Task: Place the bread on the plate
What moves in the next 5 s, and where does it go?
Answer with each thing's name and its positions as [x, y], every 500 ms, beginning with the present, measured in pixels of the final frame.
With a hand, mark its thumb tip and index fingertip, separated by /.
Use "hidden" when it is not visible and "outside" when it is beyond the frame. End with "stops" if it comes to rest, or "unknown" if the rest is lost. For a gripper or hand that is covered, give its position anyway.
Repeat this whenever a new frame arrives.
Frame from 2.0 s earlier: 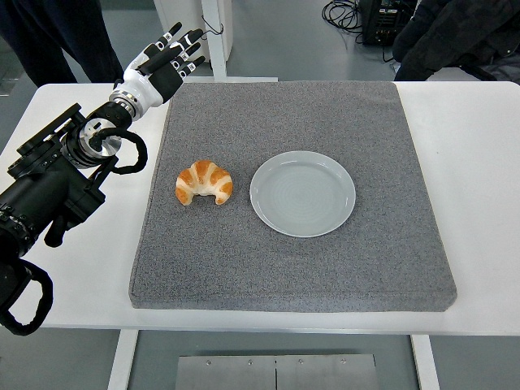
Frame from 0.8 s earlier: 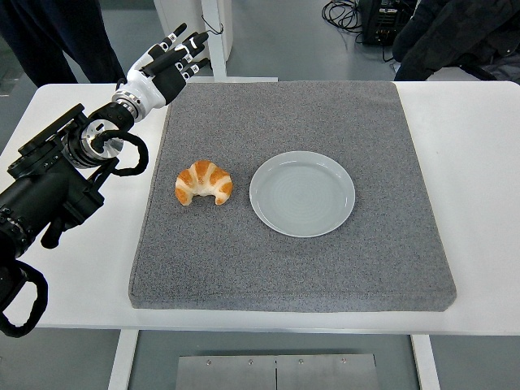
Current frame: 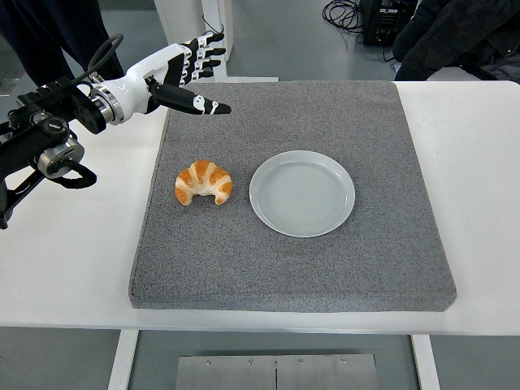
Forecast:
croissant: [204, 181] [204, 181] [204, 181] [204, 181] [204, 181] [204, 180] [207, 181] [212, 151] [217, 86] [233, 53] [296, 89]
white and black robot hand: [231, 110]/[223, 36] [216, 167]/[234, 96] [202, 194]/[233, 126] [195, 200]/[228, 134] [199, 201]/[232, 138] [203, 198]/[234, 137] [212, 198]/[238, 155] [219, 166]/[239, 141] [224, 103]/[247, 76] [239, 71]/[265, 43] [300, 106]/[331, 85]

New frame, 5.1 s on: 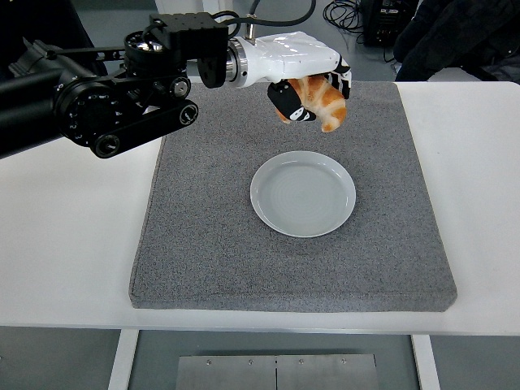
croissant: [312, 100] [342, 155] [323, 178] [307, 189] [305, 191] [303, 190] [300, 188] stops
white and black robot hand: [315, 117]/[347, 97] [343, 167]/[374, 154] [324, 189]/[353, 176] [309, 200]/[336, 187] [306, 202]/[334, 188] [302, 204]/[339, 180] [295, 191]/[351, 136] [302, 123]/[335, 49] [288, 63]/[278, 4] [272, 32]/[241, 0] [255, 33]/[221, 15]

